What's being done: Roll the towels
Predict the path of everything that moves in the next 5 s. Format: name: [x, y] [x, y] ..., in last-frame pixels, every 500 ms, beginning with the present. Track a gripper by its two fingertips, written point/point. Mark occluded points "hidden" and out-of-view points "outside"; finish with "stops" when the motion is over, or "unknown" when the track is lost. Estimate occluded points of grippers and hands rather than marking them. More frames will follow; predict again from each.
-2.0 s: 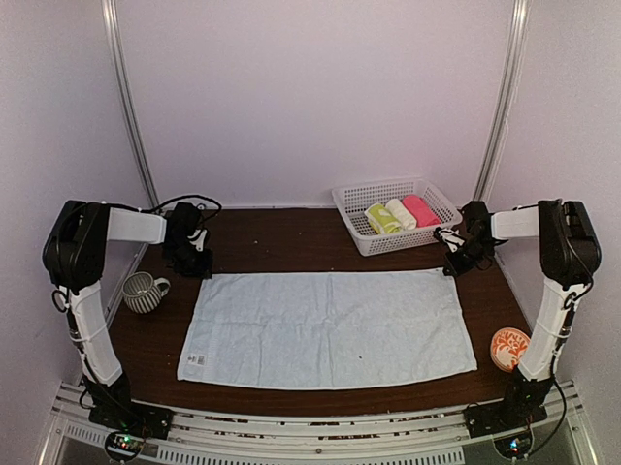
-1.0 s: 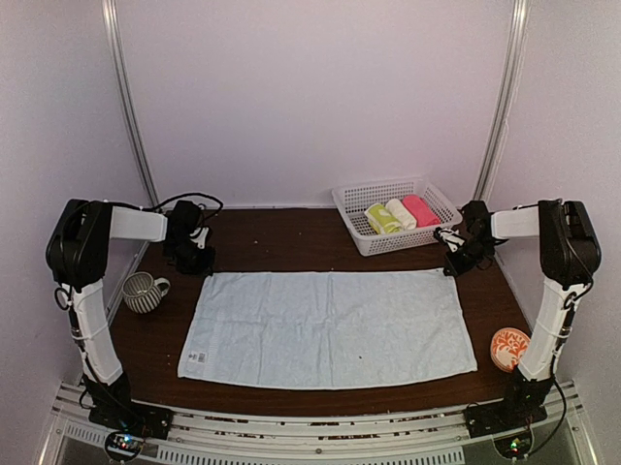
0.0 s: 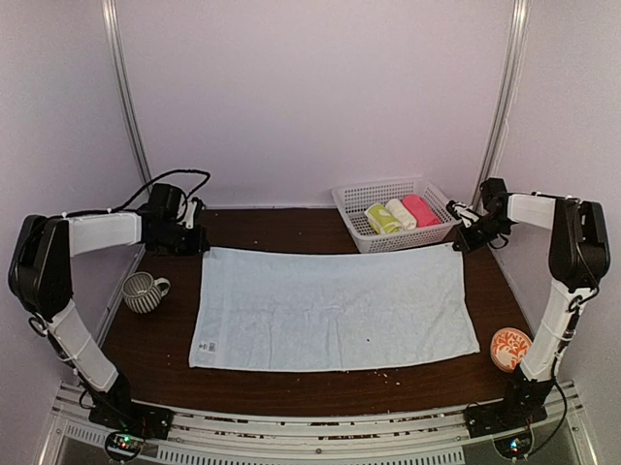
light blue towel: [332, 310] [330, 311] [330, 314] [330, 319] [331, 331] [332, 335] [331, 337] stops
robot's left gripper: [208, 247]/[208, 247] [202, 249]/[202, 249] [197, 255]/[197, 255] [192, 265]/[192, 265] [186, 291]/[186, 291] [183, 304]/[183, 304] [185, 318]/[185, 318] [183, 323]/[183, 323] [183, 331]/[183, 331] stops
robot's right gripper: [455, 247]/[456, 246] [451, 246]/[453, 245] [457, 256]/[459, 255] [465, 264]/[466, 263] [469, 287]/[470, 285] [476, 305]/[476, 303] [479, 314]/[479, 313] [478, 326]/[478, 323] [478, 333]/[478, 330] stops

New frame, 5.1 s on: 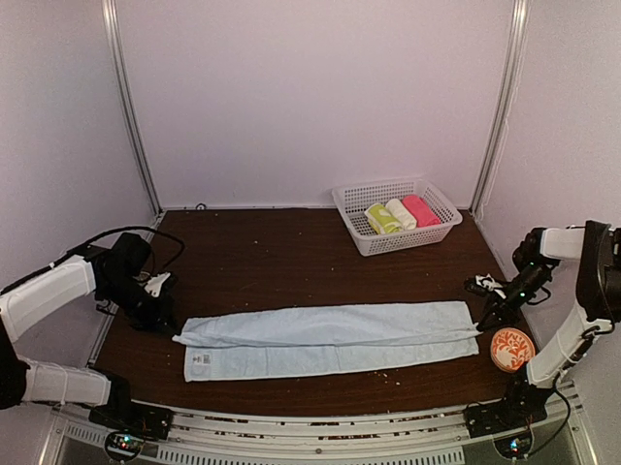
light blue towel: [330, 341] [329, 344] [329, 344] [329, 344] [329, 344] [330, 341] [335, 322] [339, 310] [339, 310] [339, 310] [345, 306]
robot's left gripper: [180, 331]/[180, 331] [175, 340]/[175, 340] [181, 352]/[181, 352] [180, 320]/[187, 319] [207, 319]/[207, 319] [201, 332]/[201, 332] [215, 303]/[215, 303] [216, 258]/[227, 258] [209, 255]/[227, 256] [223, 276]/[233, 277] [235, 276]/[241, 277]
robot's right gripper: [479, 329]/[479, 328] [481, 328]/[481, 327] [484, 337]/[483, 332] [484, 313]/[482, 304] [453, 291]/[456, 286] [456, 305]/[460, 301] [459, 284]/[463, 281] [460, 258]/[469, 253] [466, 245]/[483, 238] [463, 284]/[467, 283] [464, 275]/[467, 274]

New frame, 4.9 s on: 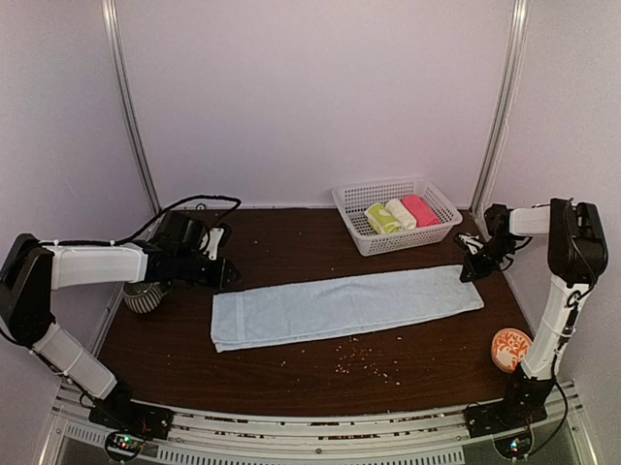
light blue towel: [343, 307] [349, 304] [349, 304] [349, 304] [349, 304] [356, 301] [361, 299] [353, 300] [339, 303] [326, 305] [318, 305]
robot's left gripper: [234, 276]/[240, 277] [238, 284]/[249, 286] [242, 296]/[256, 300] [241, 301]/[255, 304] [240, 301]/[254, 304] [236, 298]/[250, 301] [233, 301]/[248, 304] [227, 304]/[242, 308] [226, 309]/[241, 313] [225, 313]/[239, 316] [223, 324]/[237, 326]
robot's right gripper: [463, 280]/[466, 279] [470, 262]/[478, 260] [471, 277]/[480, 276] [471, 279]/[479, 277] [470, 277]/[471, 277] [480, 266]/[480, 266] [484, 260]/[485, 260] [445, 257]/[446, 257] [395, 269]/[396, 269] [347, 267]/[348, 267] [308, 279]/[309, 279]

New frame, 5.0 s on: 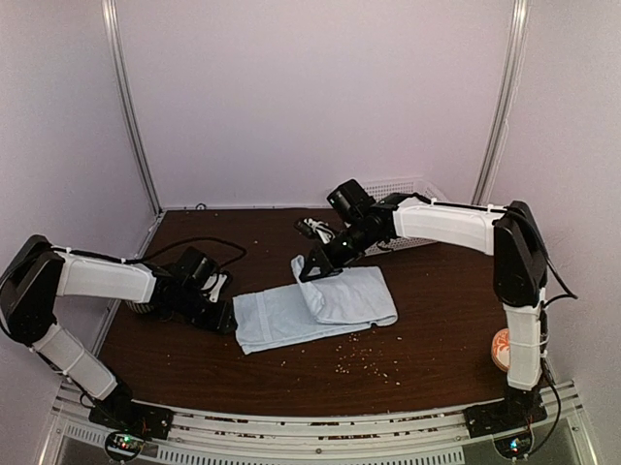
light blue towel: [317, 305] [307, 308] [304, 309] [300, 309] [297, 309] stops
robot's left gripper: [224, 325]/[236, 327] [225, 327]/[235, 328] [227, 327]/[236, 328] [229, 328]/[238, 329] [231, 327]/[239, 329] [230, 328]/[238, 329] [213, 294]/[223, 295] [237, 275]/[240, 275] [249, 295]/[251, 296] [240, 306]/[242, 306] [239, 307]/[240, 307]
robot's right gripper: [302, 280]/[302, 279] [274, 290]/[275, 290] [259, 305]/[259, 305] [252, 309]/[253, 309] [245, 303]/[246, 303] [242, 305]/[245, 304] [243, 302]/[250, 301] [325, 263]/[328, 261] [359, 292]/[364, 286] [357, 299]/[364, 292] [350, 300]/[355, 299]

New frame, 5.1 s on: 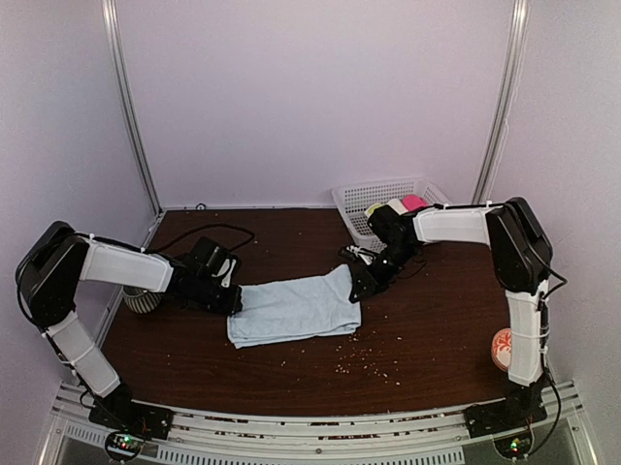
light blue towel: [295, 309] [295, 309] [295, 309] [295, 309] [294, 304] [290, 289] [310, 235] [382, 241] [349, 303] [317, 327] [314, 328]
robot's left gripper: [239, 307]/[240, 307] [222, 285]/[242, 283] [214, 316]/[234, 309] [230, 324]/[245, 315] [244, 320]/[247, 318] [251, 277]/[251, 277] [293, 196]/[293, 196] [387, 174]/[387, 174] [308, 277]/[308, 277] [231, 327]/[240, 325] [239, 295]/[246, 294]
robot's right gripper: [353, 300]/[356, 299] [372, 285]/[379, 281] [325, 294]/[331, 287] [323, 313]/[329, 308] [320, 313]/[326, 308] [344, 285]/[351, 281] [376, 243]/[384, 241] [416, 227]/[424, 226] [427, 211]/[436, 211] [380, 257]/[388, 253] [365, 292]/[371, 285]

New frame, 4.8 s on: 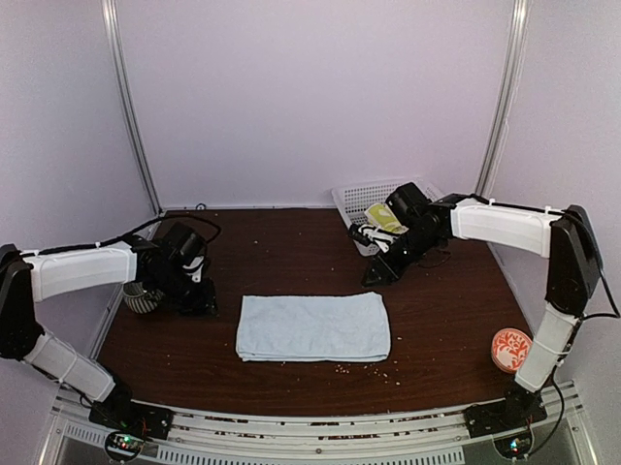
light blue towel: [314, 328] [314, 328] [319, 314] [319, 316] [318, 319] [317, 321] [314, 319] [315, 335] [315, 337] [318, 334] [323, 330]
robot's left gripper: [207, 313]/[219, 311] [260, 310]/[264, 310] [283, 276]/[289, 277] [311, 268]/[316, 270] [323, 377]/[323, 377] [330, 365]/[330, 365] [336, 391]/[336, 391] [295, 368]/[301, 377] [310, 291]/[310, 291] [323, 297]/[323, 297] [335, 290]/[337, 292]
robot's right gripper: [364, 284]/[370, 277] [371, 305]/[378, 297] [382, 327]/[387, 319] [399, 302]/[404, 295] [397, 259]/[414, 244] [376, 296]/[381, 287] [379, 355]/[380, 347] [368, 390]/[367, 381] [388, 329]/[390, 321] [388, 320]/[390, 312] [387, 317]/[390, 309]

